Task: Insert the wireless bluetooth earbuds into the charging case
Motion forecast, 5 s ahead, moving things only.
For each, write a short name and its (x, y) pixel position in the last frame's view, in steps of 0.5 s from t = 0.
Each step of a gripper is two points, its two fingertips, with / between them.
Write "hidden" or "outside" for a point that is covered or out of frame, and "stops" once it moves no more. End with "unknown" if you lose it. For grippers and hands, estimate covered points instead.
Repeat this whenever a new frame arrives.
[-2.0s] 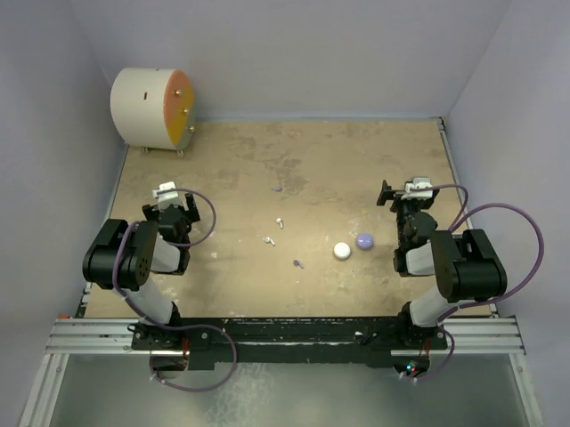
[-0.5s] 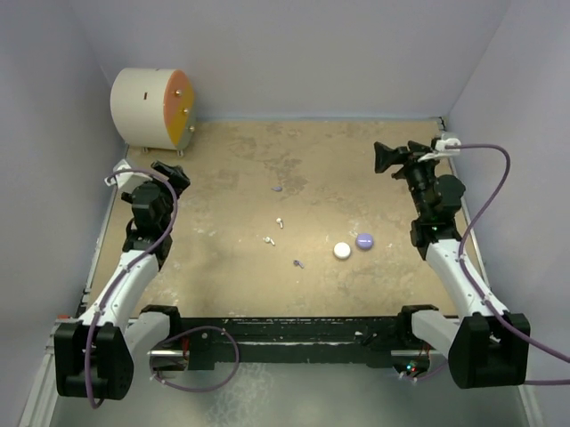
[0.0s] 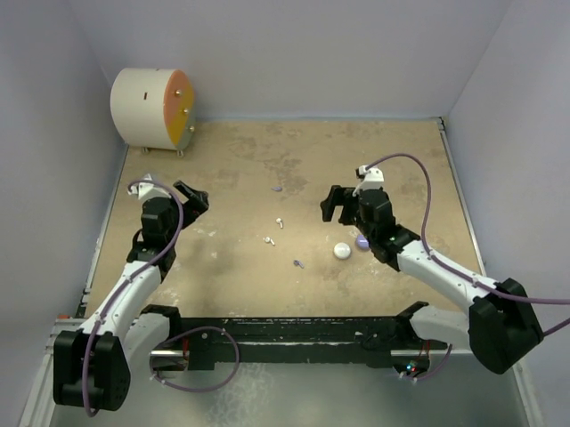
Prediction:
robot's left gripper: (185, 208)/(205, 193) (194, 212)/(215, 198) (200, 219)/(222, 207) (200, 219)/(222, 207) (201, 218)/(223, 206) (201, 222)/(223, 210) (201, 222)/(223, 210) (201, 223)/(223, 211) (200, 226)/(222, 214) (197, 229)/(220, 217) (198, 230)/(220, 217)
robot's right gripper: (323, 202)/(351, 202) (313, 235)/(341, 239) (322, 245)/(350, 254) (327, 248)/(355, 259) (326, 249)/(353, 258) (319, 242)/(346, 250) (315, 244)/(340, 250) (322, 245)/(336, 248) (296, 220)/(310, 222) (287, 199)/(311, 202) (290, 204)/(314, 197)

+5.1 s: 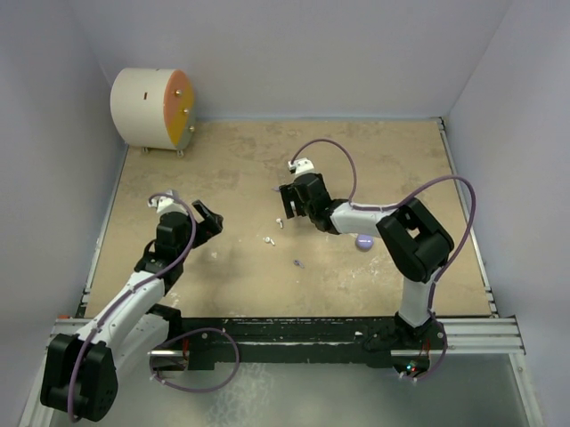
robot's left gripper: (198, 229)/(220, 217) (199, 229)/(221, 216) (200, 229)/(222, 217) (218, 219)/(235, 209) (249, 202)/(261, 194) (259, 195)/(268, 188) (260, 191)/(268, 186) stops
robot's right gripper: (289, 204)/(312, 196) (289, 206)/(308, 197) (291, 205)/(303, 199) (286, 193)/(298, 186) (269, 201)/(280, 191) (265, 203)/(275, 194) (263, 204)/(273, 196) (263, 205)/(273, 197) (263, 205)/(273, 197) (261, 208)/(276, 196) (283, 203)/(307, 189)

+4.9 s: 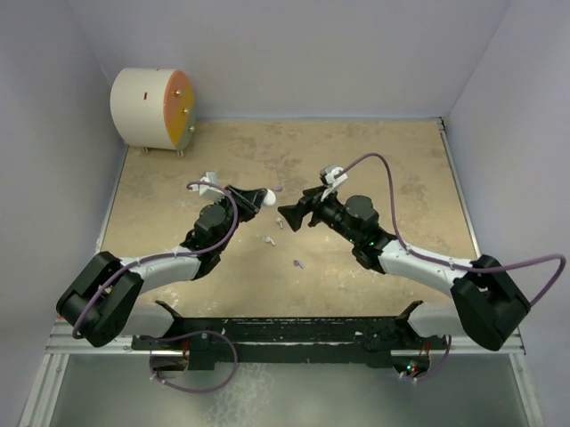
white round charging case: (268, 197) (274, 201) (276, 204) (276, 202) (269, 194) (257, 196) (246, 201) (245, 204) (245, 206) stops
robot's left gripper: (262, 191)/(265, 189) (269, 194)/(271, 192) (272, 197)/(274, 195) (274, 195)/(276, 194) (271, 189)/(273, 187) (242, 184)/(242, 181) (242, 198)/(241, 195) (238, 200)/(237, 197) (241, 200)/(240, 198) (242, 202)/(241, 199) (242, 205)/(242, 203)
robot's right gripper: (280, 206)/(303, 191) (286, 202)/(310, 192) (282, 199)/(306, 190) (282, 204)/(306, 194) (282, 201)/(306, 192) (285, 201)/(308, 192) (285, 205)/(308, 195) (283, 211)/(301, 202) (278, 212)/(294, 204) (275, 219)/(288, 212) (272, 221)/(284, 215)

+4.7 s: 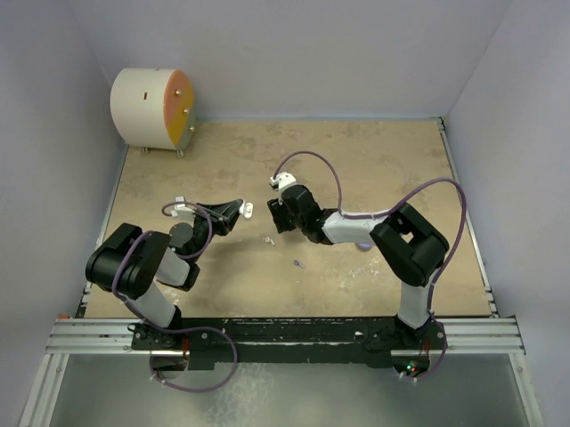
white round charging case: (247, 209) (247, 212) (247, 213) (251, 213) (256, 211) (262, 210) (263, 211) (265, 212) (266, 212) stops
white earbud: hidden hidden hidden hidden hidden (288, 200) (280, 204) (273, 208) stops
robot's left gripper: (242, 203)/(241, 201) (243, 207)/(242, 204) (243, 208)/(242, 205) (246, 207)/(246, 204) (251, 204)/(251, 202) (258, 203)/(258, 200) (259, 204)/(259, 201) (261, 205)/(261, 202) (265, 207)/(265, 204) stops
robot's right gripper: (275, 221)/(287, 213) (273, 222)/(283, 216) (277, 220)/(281, 218) (278, 217)/(281, 216) (283, 190)/(287, 188) (284, 200)/(287, 197) (280, 211)/(282, 208) (272, 211)/(275, 207) (270, 209)/(273, 205) (270, 210)/(273, 206) (275, 205)/(278, 202)

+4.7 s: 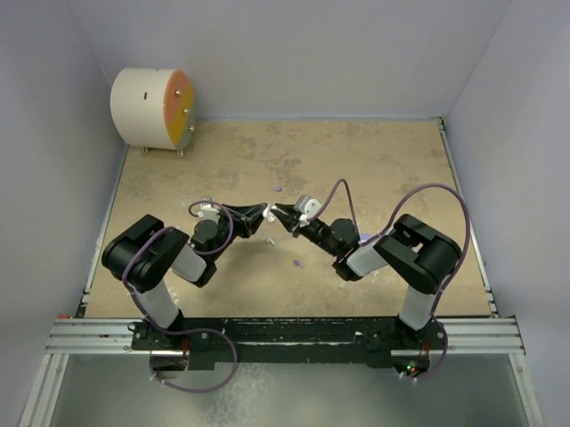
white round charging case: (269, 213) (270, 214) (271, 214) (272, 215) (272, 215) (272, 215) (272, 215) (268, 212) (260, 207) (243, 194) (243, 200)
white earbud: (273, 209) (275, 209) (277, 209) (276, 209) (275, 209) (274, 209) (274, 209) (277, 194) (281, 163) hidden hidden
robot's left gripper: (267, 208)/(266, 205) (267, 208)/(267, 205) (269, 209)/(268, 205) (269, 211)/(269, 207) (270, 210)/(270, 206) (271, 209)/(270, 206) (270, 209)/(270, 206) (269, 206)/(269, 203) (257, 201)/(256, 198) (236, 186)/(236, 183) (237, 193)/(238, 190)
robot's right gripper: (271, 208)/(273, 205) (275, 208)/(277, 205) (274, 209)/(276, 205) (272, 209)/(275, 205) (271, 209)/(273, 205) (271, 209)/(273, 205) (271, 208)/(273, 205) (278, 203)/(281, 199) (279, 157)/(283, 154) (270, 198)/(273, 196) (274, 214)/(277, 213)

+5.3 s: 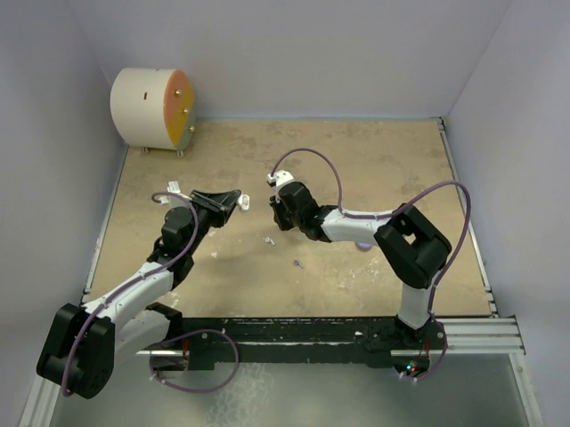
robot's right gripper: (276, 218)/(280, 216) (280, 222)/(283, 220) (279, 225)/(287, 221) (279, 224)/(287, 220) (281, 224)/(287, 222) (281, 224)/(287, 222) (281, 224)/(287, 222) (283, 225)/(288, 224) (284, 225)/(287, 224) (287, 223)/(287, 223) (292, 189)/(293, 189)

